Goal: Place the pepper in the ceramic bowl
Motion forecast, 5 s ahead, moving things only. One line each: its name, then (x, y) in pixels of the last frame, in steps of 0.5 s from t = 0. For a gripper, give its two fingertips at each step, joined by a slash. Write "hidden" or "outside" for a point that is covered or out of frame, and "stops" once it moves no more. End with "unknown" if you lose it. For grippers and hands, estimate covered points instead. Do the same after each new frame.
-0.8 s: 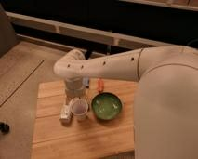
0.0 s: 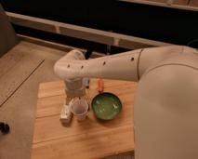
robot's right gripper: (69, 105)/(88, 102) (69, 105)/(88, 102) (69, 105)/(88, 102) (69, 104)/(88, 102) (71, 78)/(89, 73) (73, 73)/(90, 68) (82, 68)/(99, 63) (89, 72)/(105, 69) (92, 79)/(107, 77) (93, 79)/(108, 76) (96, 76)/(111, 73)

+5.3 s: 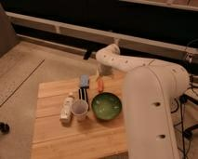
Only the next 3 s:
orange-red pepper: (101, 85) (101, 85) (101, 85) (102, 85) (103, 88) (103, 90) (104, 93)
robot's right gripper: (96, 80)/(110, 78) (94, 84)/(108, 82) (95, 87)/(108, 86) (101, 87)/(104, 86) (107, 80)/(108, 80) (107, 78)/(108, 77) (103, 93)/(104, 93)

